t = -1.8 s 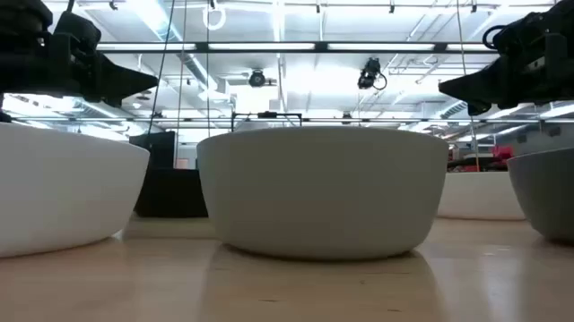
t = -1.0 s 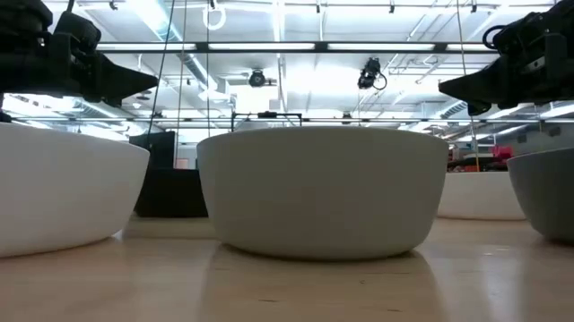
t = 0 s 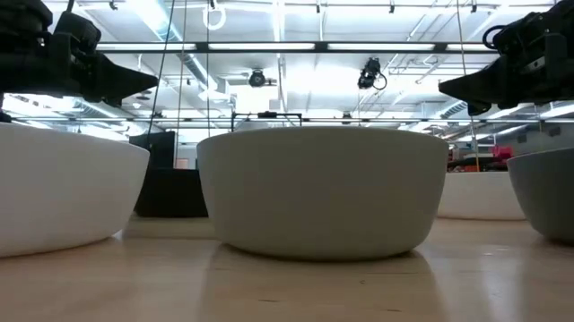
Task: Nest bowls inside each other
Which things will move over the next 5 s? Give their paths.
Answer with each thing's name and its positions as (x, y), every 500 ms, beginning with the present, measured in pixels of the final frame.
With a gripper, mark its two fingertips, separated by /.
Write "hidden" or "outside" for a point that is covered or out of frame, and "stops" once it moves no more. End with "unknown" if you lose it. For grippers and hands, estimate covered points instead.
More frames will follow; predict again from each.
robot's left gripper: (158, 83)/(157, 83) (157, 57)/(156, 56) outside outside outside (171, 21)/(171, 19) (170, 63)/(171, 62) (178, 69)/(179, 67) (187, 72)/(188, 70) stops
robot's right gripper: (439, 90)/(438, 90) (438, 84)/(437, 84) outside outside outside (473, 21)/(473, 22) (506, 83)/(506, 83) (494, 137)/(498, 140) (480, 156)/(486, 157) (474, 175)/(479, 176) (472, 189)/(477, 190)

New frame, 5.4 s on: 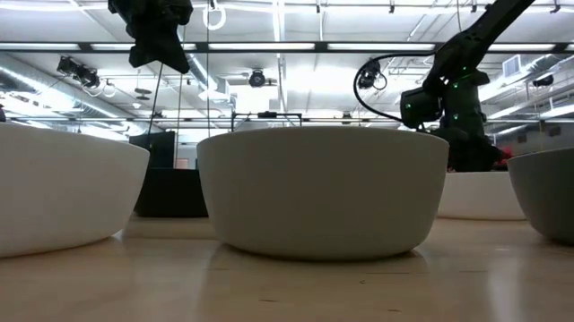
white bowl: (483, 196) (451, 190) (409, 152) (361, 105) (328, 126) hidden hidden hidden hidden hidden hidden
robot's left gripper: (188, 73)/(188, 71) (188, 73)/(189, 71) (188, 73)/(189, 72) (188, 80)/(189, 80) (187, 83)/(188, 82) (186, 83)/(187, 82) (185, 84)/(186, 83) (185, 85)/(185, 84) (181, 101)/(181, 101) (171, 137)/(173, 135) (173, 171)/(177, 170)
robot's right gripper: (469, 196)/(474, 197) (468, 198)/(468, 198) (424, 153)/(424, 153) (372, 121)/(373, 121) (345, 148)/(345, 148) (341, 166)/(341, 167) (345, 174)/(346, 175) (344, 166)/(346, 169) (342, 133)/(343, 135) (345, 84)/(346, 88) (344, 30)/(345, 36)

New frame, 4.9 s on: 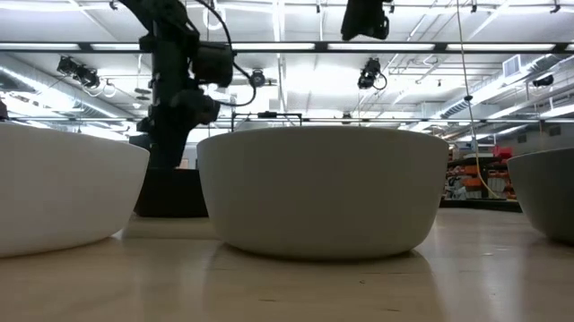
black bowl: (177, 193) (177, 193) (183, 193) (183, 193) (183, 193) (190, 190) (197, 186) (213, 170) (257, 115) (271, 99) (280, 105)
robot's left gripper: (172, 168)/(176, 167) (176, 173)/(181, 172) (173, 182)/(178, 180) (179, 181)/(184, 179) (182, 176)/(188, 174) (170, 192)/(176, 190) (179, 191)/(180, 191) (202, 171)/(202, 171) (244, 121)/(244, 121) (251, 113)/(251, 113) (266, 120)/(266, 120)
robot's right gripper: (344, 33)/(345, 39) (342, 28)/(343, 35) (340, 24)/(341, 30) (337, 21)/(338, 28) (337, 18)/(338, 25) (338, 19)/(338, 25) (346, 28)/(346, 34) (365, 61)/(365, 64) (419, 137)/(419, 137) (406, 169)/(406, 169) (400, 163)/(400, 163)

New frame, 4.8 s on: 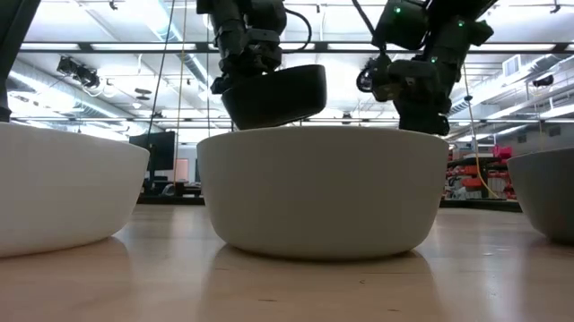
black bowl: (274, 98) (289, 115) (293, 110) (288, 115) (283, 126) hidden hidden hidden hidden hidden hidden
robot's left gripper: (254, 113)/(254, 113) (266, 132)/(266, 132) (268, 129)/(268, 129) (269, 128)/(269, 128) (254, 146)/(254, 146) (263, 157)/(263, 157) (260, 164)/(260, 163) (264, 163)/(265, 162) (266, 151)/(270, 148) (270, 103)/(274, 99) (255, 37)/(259, 33)
robot's right gripper: (399, 159)/(399, 159) (408, 173)/(408, 173) (375, 183)/(375, 183) (366, 149)/(366, 149) (363, 87)/(363, 87) (360, 96)/(360, 96) (360, 91)/(360, 91) (360, 91)/(361, 92) (360, 91)/(361, 92) (366, 78)/(366, 80) (323, 68)/(323, 69)

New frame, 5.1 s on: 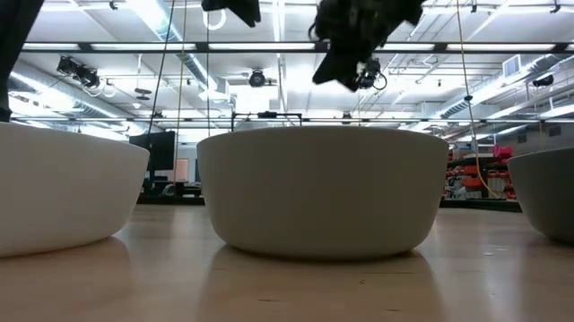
robot's left gripper: (254, 29)/(258, 24) (257, 18)/(261, 13) (265, 14)/(268, 10) (266, 13)/(269, 9) (266, 13)/(269, 9) (262, 16)/(266, 12) (247, 9)/(250, 5) outside outside (182, 4)/(186, 2) outside
robot's right gripper: (314, 81)/(314, 81) (281, 118)/(281, 118) (274, 129)/(274, 129) (276, 149)/(276, 149) (277, 148)/(277, 148) (332, 76)/(331, 78) (455, 15)/(454, 18) outside outside outside outside

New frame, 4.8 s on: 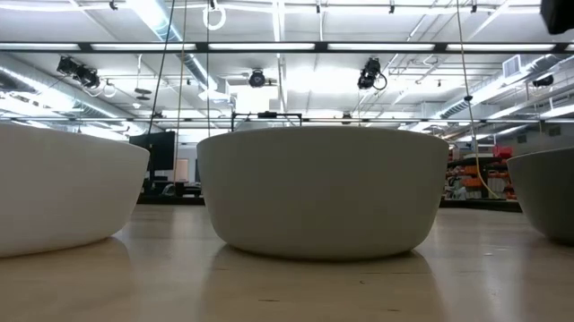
dark gray bowl: (572, 196) (572, 196) (572, 197) (571, 190) (545, 148) (474, 94) (381, 69) (328, 90) (304, 116) (296, 130) (294, 141)
robot's right gripper: outside outside outside outside outside (484, 122)/(484, 122) (393, 89)/(393, 89) (346, 111)/(346, 111) (320, 134)/(320, 134) (324, 150)/(324, 150) (316, 165)/(316, 165)

